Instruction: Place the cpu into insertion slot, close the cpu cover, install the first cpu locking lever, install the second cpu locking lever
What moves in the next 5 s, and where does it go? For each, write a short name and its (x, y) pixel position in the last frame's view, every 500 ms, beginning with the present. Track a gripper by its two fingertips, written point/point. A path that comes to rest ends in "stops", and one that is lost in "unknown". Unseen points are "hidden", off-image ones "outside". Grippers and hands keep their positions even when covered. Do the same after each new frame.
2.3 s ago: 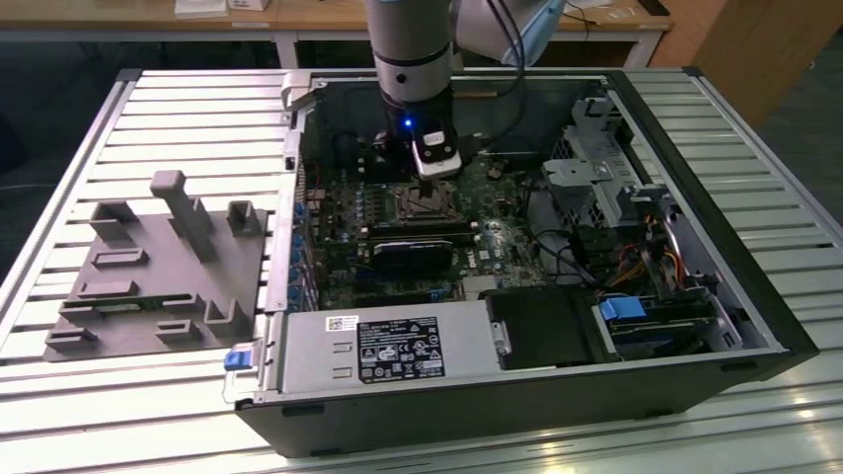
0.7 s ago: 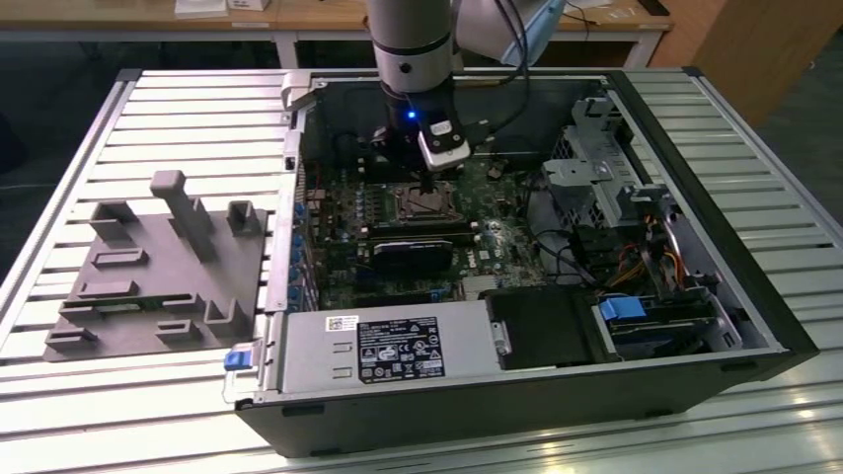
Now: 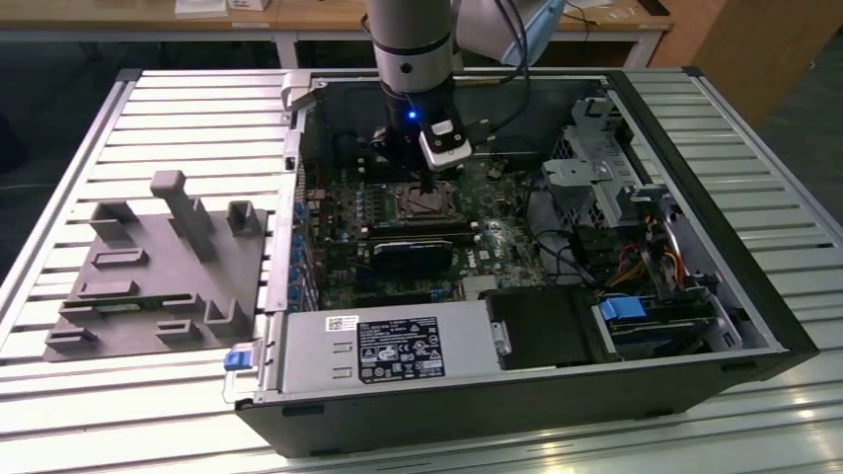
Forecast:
gripper: (430, 194)/(429, 194) (430, 194)/(429, 194) (430, 196)/(429, 196) (430, 199)/(430, 199) (431, 201)/(430, 201) (431, 199)/(431, 199) (431, 201)/(431, 201) (432, 204)/(432, 204) (433, 209)/(432, 209) stops

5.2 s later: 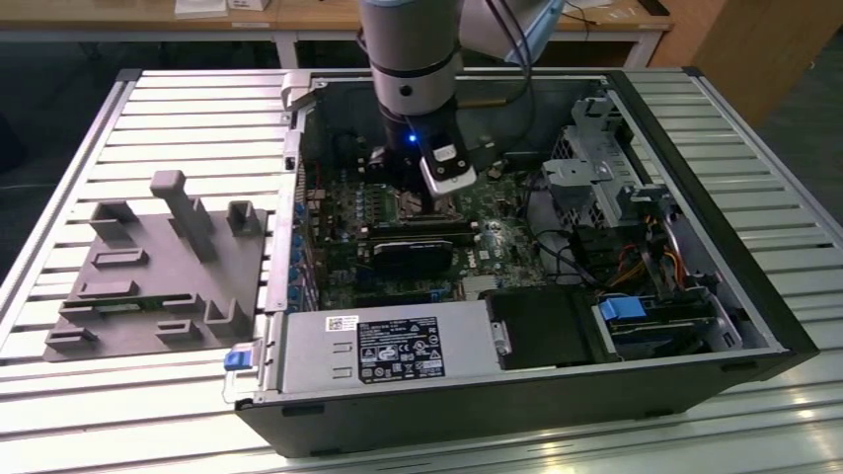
gripper: (430, 215)/(430, 215) (429, 217)/(429, 217) (429, 217)/(428, 217) (427, 219)/(427, 219) (424, 220)/(424, 220) (422, 221)/(422, 221) (421, 223)/(420, 223) (417, 223)/(416, 223) (413, 224)/(413, 224) (408, 224)/(408, 224) (404, 224)/(404, 224)

